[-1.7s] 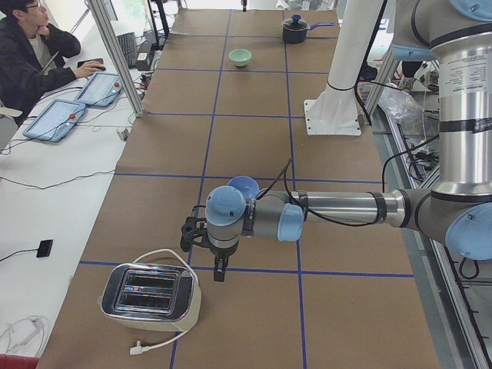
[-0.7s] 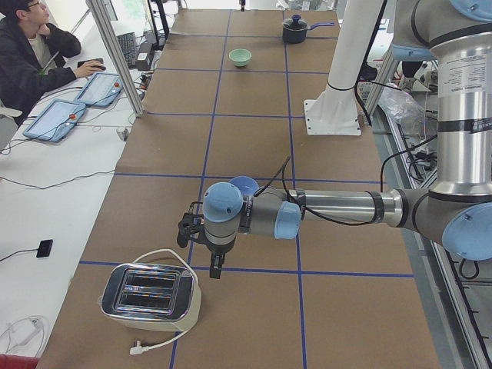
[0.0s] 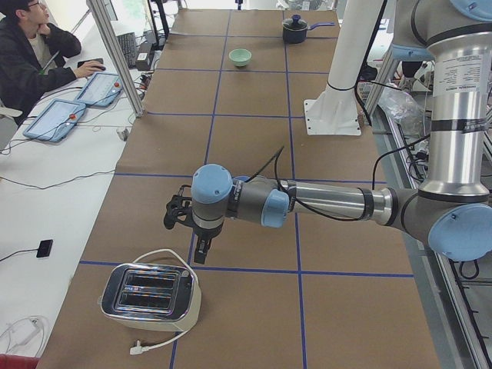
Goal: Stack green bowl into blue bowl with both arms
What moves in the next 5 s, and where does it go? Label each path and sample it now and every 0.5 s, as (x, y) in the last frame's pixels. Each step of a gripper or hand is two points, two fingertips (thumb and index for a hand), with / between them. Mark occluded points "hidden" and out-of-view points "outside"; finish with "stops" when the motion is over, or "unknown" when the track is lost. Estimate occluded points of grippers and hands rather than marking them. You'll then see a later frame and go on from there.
hand on the right: (98, 71)/(105, 68) (98, 71)/(105, 68) (98, 71)/(105, 67) (98, 64)/(106, 60) (98, 57)/(106, 54) (98, 56)/(105, 53) (96, 63)/(104, 59) (94, 70)/(103, 66) stops
robot's left gripper: (202, 258)/(210, 231) (197, 250)/(207, 224) (198, 247)/(208, 221) (199, 246)/(209, 220) (202, 243)/(211, 219) (205, 245)/(213, 220) (207, 247)/(214, 222) (207, 248)/(213, 224) (209, 250)/(214, 226) (212, 240)/(218, 218) (224, 214)/(231, 195)
robot's right gripper: (238, 11)/(236, 5) (237, 13)/(234, 7) (238, 18)/(235, 12) stops

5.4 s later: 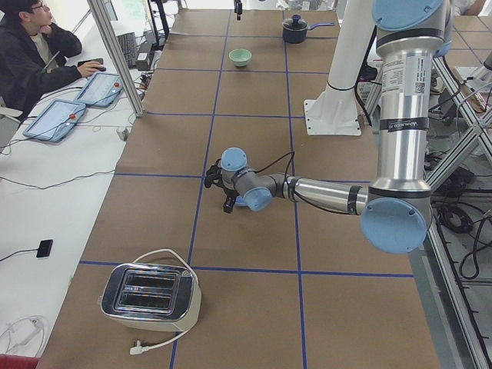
blue bowl: (243, 191) (242, 185) (240, 171) (239, 140) (239, 109) (240, 104) (243, 107) stops
robot's left gripper: (230, 210)/(238, 194) (235, 196)/(236, 194) (235, 186)/(236, 185) (230, 144)/(230, 144) (237, 112)/(237, 112) (241, 113)/(241, 112) (242, 116)/(242, 115) (243, 118)/(243, 117) (241, 120)/(242, 113) (226, 129)/(228, 114) (202, 173)/(210, 155)
robot's right gripper: (238, 21)/(235, 15) (238, 21)/(235, 14) (238, 21)/(235, 14) (238, 21)/(235, 14) (238, 21)/(235, 14) (237, 21)/(235, 15) (237, 21)/(235, 14) (237, 21)/(234, 14) (237, 21)/(234, 15) (236, 23)/(233, 16) (233, 30)/(230, 24)

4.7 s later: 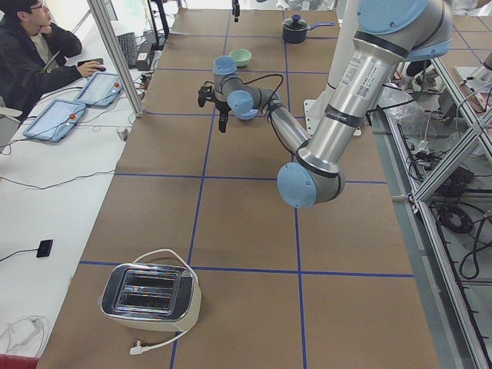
green bowl: (240, 58) (240, 58) (240, 58) (240, 58) (240, 58) (238, 56) (232, 62) (228, 71) (235, 84) (241, 96) (244, 104)
hand on the left: (43, 28)/(40, 32) (41, 28)/(40, 26) (38, 29)/(41, 20) (36, 27)/(37, 16) stops
robot's left gripper: (219, 138)/(223, 122) (197, 193)/(207, 174) (201, 253)/(214, 229) (206, 261)/(219, 236) (207, 261)/(220, 236) (208, 262)/(220, 237) (217, 268)/(225, 241) stops
robot's right gripper: (235, 25)/(232, 18) (233, 32)/(229, 25) (236, 43)/(231, 36) (238, 53)/(233, 47) (238, 54)/(237, 52) (236, 51)/(236, 51) (228, 50)/(228, 50) (232, 70)/(232, 70) (244, 88)/(244, 88) (247, 95)/(247, 94) (246, 100)/(246, 99)

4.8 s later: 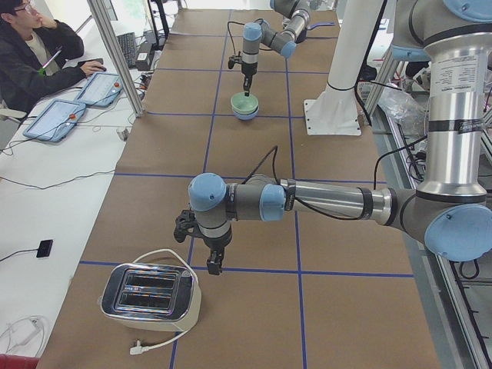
robot's left gripper: (219, 270)/(226, 243) (219, 271)/(226, 244) (219, 271)/(226, 244) (219, 271)/(226, 244) (215, 266)/(219, 239) (211, 265)/(216, 238) (215, 258)/(220, 231) (223, 259)/(227, 231) (228, 266)/(231, 237) (229, 272)/(231, 243) (229, 272)/(231, 243)
robot's right gripper: (246, 97)/(247, 97) (246, 101)/(246, 100) (246, 102)/(247, 100) (236, 94)/(238, 87) (215, 60)/(216, 52) (212, 30)/(211, 22) (226, 12)/(225, 5) (241, 10)/(241, 3) stops

